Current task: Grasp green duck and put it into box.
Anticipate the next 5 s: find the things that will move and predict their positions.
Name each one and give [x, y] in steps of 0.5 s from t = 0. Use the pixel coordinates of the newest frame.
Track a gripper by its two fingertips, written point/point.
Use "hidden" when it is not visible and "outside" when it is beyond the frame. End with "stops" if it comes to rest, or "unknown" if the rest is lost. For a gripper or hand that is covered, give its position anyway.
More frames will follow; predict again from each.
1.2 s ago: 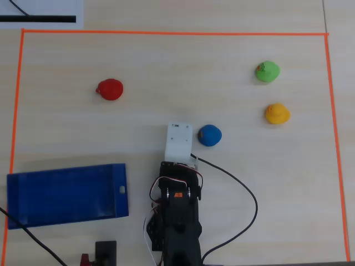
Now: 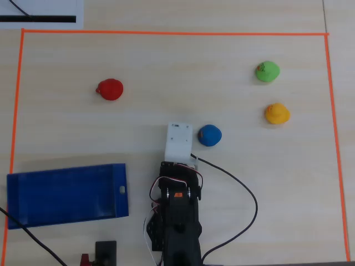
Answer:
gripper: [176, 166]/[175, 166] [176, 166]/[175, 166] [176, 166]/[175, 166] [179, 166]/[178, 166] [257, 118]/[257, 118] [353, 79]/[343, 62] [306, 54]/[281, 27] [309, 36]/[285, 11] [304, 51]/[283, 28] [303, 58]/[282, 37] [282, 77]/[264, 58]

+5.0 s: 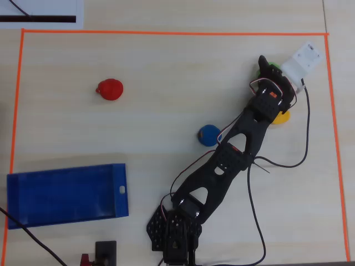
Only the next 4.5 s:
green duck: [269, 72] [240, 72] [212, 72] [180, 83] [133, 140] [87, 197] [88, 203] stops
gripper: [282, 77]/[264, 58] [277, 82]/[265, 68] [262, 75]/[260, 71] [153, 97]/[149, 94] [89, 170]/[84, 169] [96, 191]/[79, 194] [101, 148]/[85, 147] [154, 118]/[154, 118] [169, 145]/[169, 145] [172, 165]/[168, 165]

